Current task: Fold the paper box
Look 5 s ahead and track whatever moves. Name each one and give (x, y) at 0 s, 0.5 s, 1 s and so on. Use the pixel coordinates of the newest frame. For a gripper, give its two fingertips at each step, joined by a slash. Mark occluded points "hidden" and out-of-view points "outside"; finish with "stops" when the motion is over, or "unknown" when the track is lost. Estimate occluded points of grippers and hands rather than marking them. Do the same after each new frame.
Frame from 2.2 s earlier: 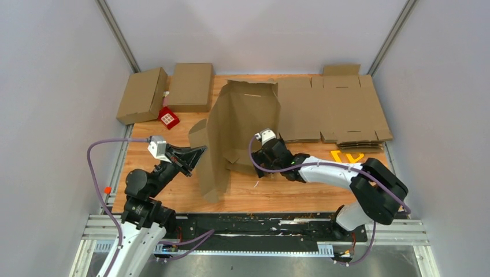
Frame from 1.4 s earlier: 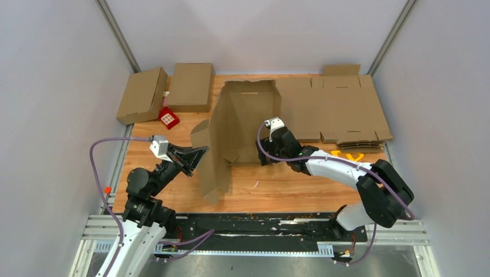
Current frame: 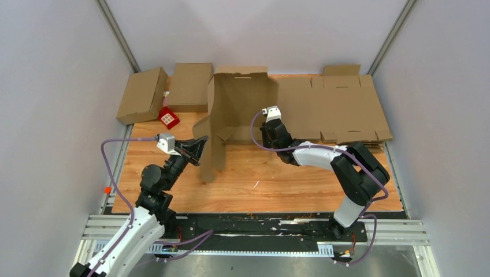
partly folded brown cardboard box: (234, 117) (234, 114) (234, 114) (229, 114) (224, 115) (222, 115) (220, 119) (220, 122) (220, 120) (228, 122) (234, 123)
robot's left gripper: (207, 135)/(207, 135) (206, 140)/(206, 140) (205, 142)/(205, 142) (203, 144)/(203, 144) (191, 147)/(198, 149) (187, 150)/(193, 150) (179, 149)/(195, 149) (185, 142)/(185, 142) (191, 144)/(191, 144) (202, 147)/(202, 147) (205, 149)/(205, 149)
robot's right gripper: (264, 136)/(265, 136) (258, 137)/(271, 134) (268, 112)/(288, 109) (267, 105)/(277, 102) (262, 114)/(263, 114) (262, 120)/(263, 120) (265, 123)/(266, 122) (267, 122)/(268, 121) (265, 121)/(266, 120) (263, 123)/(269, 121) (263, 124)/(279, 118)

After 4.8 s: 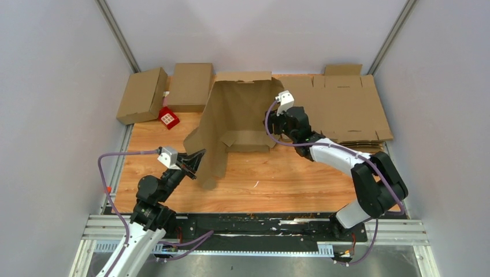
robot's right gripper: (264, 121)/(277, 117) (259, 136)/(277, 127) (254, 143)/(271, 130) (251, 147)/(266, 132) (245, 150)/(260, 136) (242, 150)/(257, 138) (245, 146)/(257, 140) (249, 146)/(260, 143) (254, 143)/(269, 139) (254, 140)/(272, 136) (254, 136)/(273, 131)

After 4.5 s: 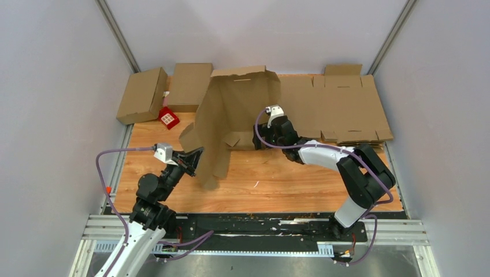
robot's left gripper: (203, 147)/(203, 147) (202, 147)/(202, 147) (204, 147)/(204, 147) (208, 147)/(208, 147) (209, 149)/(209, 149) (208, 148)/(208, 148) (209, 149)/(209, 149) (212, 152)/(212, 152) (218, 156)/(218, 156) stops
robot's right gripper: (253, 140)/(272, 135) (254, 136)/(273, 130) (257, 134)/(269, 130) (258, 141)/(263, 139) (254, 142)/(269, 135) (259, 132)/(277, 126) (263, 119)/(265, 119) (261, 125)/(262, 125) (260, 129)/(261, 129) (255, 137)/(259, 136) (244, 146)/(263, 136)

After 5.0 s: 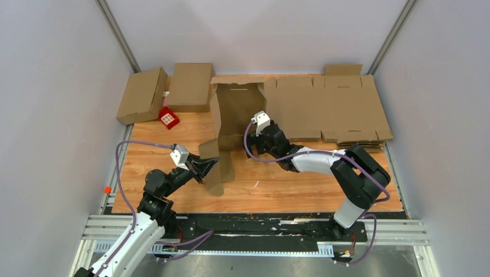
partly folded brown cardboard box: (232, 128) (232, 124) (231, 122) (231, 121) (229, 118) (227, 116) (226, 114) (226, 113) (223, 113) (219, 113) (215, 113)
robot's right gripper: (244, 146)/(262, 136) (248, 142)/(264, 133) (247, 142)/(261, 133) (248, 144)/(261, 133) (249, 134)/(260, 128) (245, 131)/(256, 128) (239, 130)/(256, 126) (239, 125)/(255, 120) (237, 121)/(251, 117) (236, 121)/(250, 118) (234, 123)/(251, 120)

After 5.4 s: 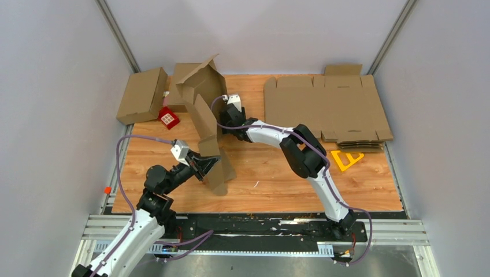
partly folded brown cardboard box: (206, 114) (208, 114) (210, 114) (210, 114) (210, 114) (207, 114) (208, 114) (209, 114) (212, 115) (228, 122) (236, 129)
robot's right gripper: (228, 126)/(239, 124) (233, 130)/(240, 128) (226, 135)/(233, 133) (222, 129)/(223, 129) (221, 126)/(221, 126) (222, 127)/(223, 127) (229, 126)/(240, 124) (239, 105)/(255, 100) (232, 96)/(232, 96) (260, 117)/(260, 116) (268, 132)/(270, 132)

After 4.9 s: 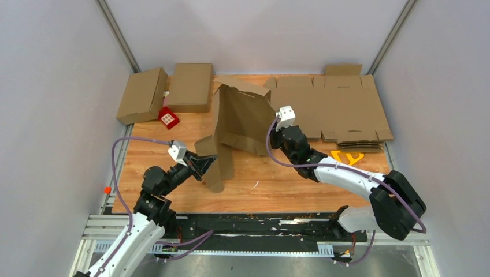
partly folded brown cardboard box: (236, 129) (236, 132) (238, 132) (238, 129) (237, 126) (237, 124) (236, 121) (233, 118) (230, 116) (230, 117) (232, 128)
robot's left gripper: (217, 155)/(217, 155) (216, 157)/(216, 157) (217, 158)/(217, 158) (218, 158)/(218, 158) (219, 157)/(219, 157) (219, 157)/(219, 157) (220, 157)/(220, 157) (221, 156)/(221, 156) (213, 150)/(213, 150) (202, 143)/(202, 143) (194, 135)/(194, 135)
robot's right gripper: (268, 131)/(270, 131) (263, 136)/(271, 134) (256, 144)/(277, 137) (259, 143)/(278, 136) (253, 148)/(269, 140) (254, 142)/(271, 135) (253, 137)/(269, 131) (250, 136)/(266, 128) (254, 123)/(272, 117) (262, 105)/(263, 105) (276, 133)/(277, 133)

